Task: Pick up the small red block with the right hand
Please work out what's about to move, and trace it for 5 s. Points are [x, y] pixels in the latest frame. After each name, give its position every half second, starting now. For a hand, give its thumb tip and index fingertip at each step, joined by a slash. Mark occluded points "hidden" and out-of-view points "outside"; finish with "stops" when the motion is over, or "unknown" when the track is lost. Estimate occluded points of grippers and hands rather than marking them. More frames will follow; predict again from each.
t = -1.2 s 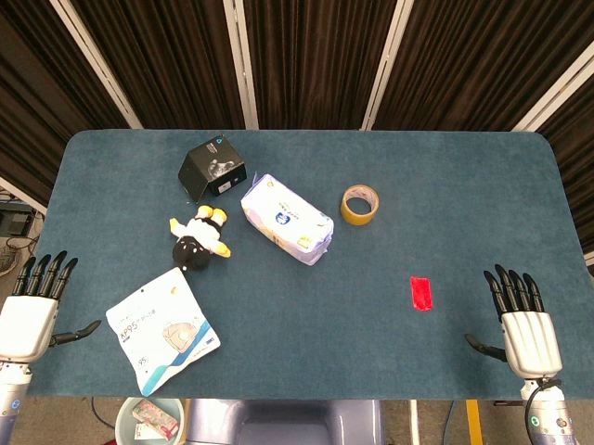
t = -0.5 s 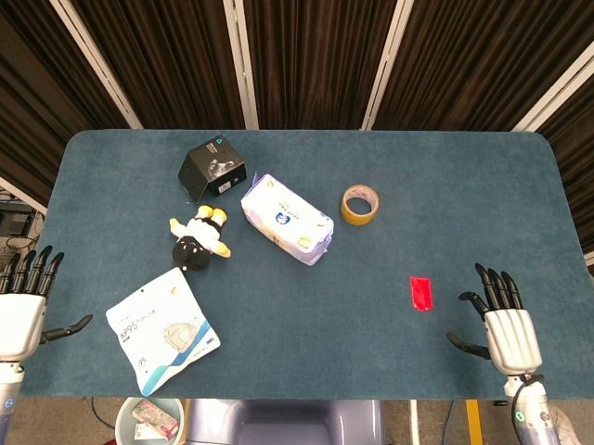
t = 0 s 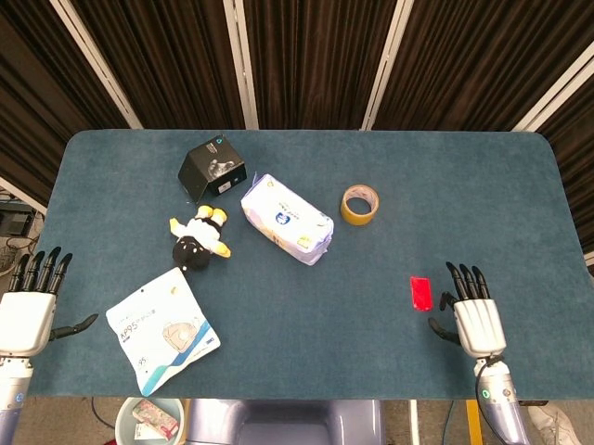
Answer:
small red block: [421, 293] [421, 293] [421, 293] [421, 293] [421, 293] [421, 291] [421, 290] [420, 289] [420, 288] [424, 272] [435, 246]
right robot hand: [429, 319]/[442, 309] [415, 324]/[423, 311] [412, 317]/[420, 303] [413, 312]/[420, 299] [416, 308]/[424, 296] [417, 304]/[424, 297] [416, 301]/[423, 298] [415, 299]/[422, 297] [414, 293]/[421, 292] [418, 276]/[424, 275] [427, 251]/[433, 249]

